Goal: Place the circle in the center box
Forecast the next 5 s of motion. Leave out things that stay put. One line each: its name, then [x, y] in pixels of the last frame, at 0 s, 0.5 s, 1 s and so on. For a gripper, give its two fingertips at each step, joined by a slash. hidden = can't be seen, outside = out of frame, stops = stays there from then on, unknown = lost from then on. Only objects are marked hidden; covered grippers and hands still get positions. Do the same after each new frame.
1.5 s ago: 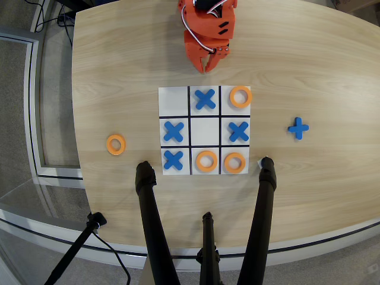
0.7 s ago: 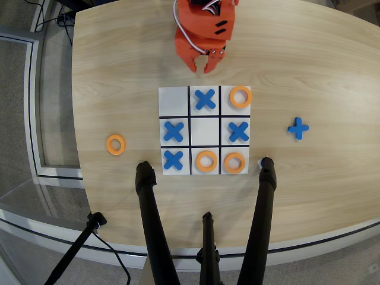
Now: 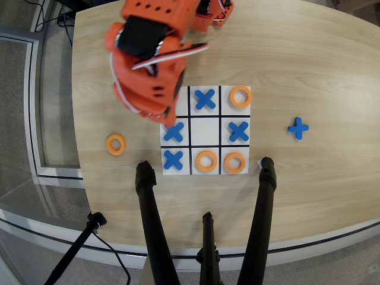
orange ring: [116, 144] hidden hidden hidden hidden hidden hidden hidden hidden [126, 121] hidden
gripper: [148, 118]/[166, 127] [111, 147]/[127, 159] [111, 156]/[126, 167] [115, 145]/[128, 154] [116, 146]/[129, 155] [121, 133]/[133, 143] [129, 143]/[140, 154] [120, 134]/[132, 145] [133, 129]/[135, 130] [134, 124]/[136, 126] [161, 119]/[163, 120]

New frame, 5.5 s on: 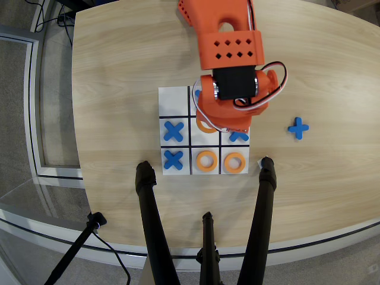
orange ring: [208, 121] [206, 124] [205, 127] [203, 131] [204, 131] hidden hidden [204, 131] stops
gripper: [218, 122]/[221, 122] [214, 131]/[217, 131] [212, 132]/[215, 133] [212, 134]/[215, 135] [212, 134]/[217, 135] [203, 146]/[213, 150] [190, 131]/[203, 137] [198, 86]/[210, 89] [199, 74]/[199, 74] [181, 68]/[181, 68] [152, 41]/[152, 41]

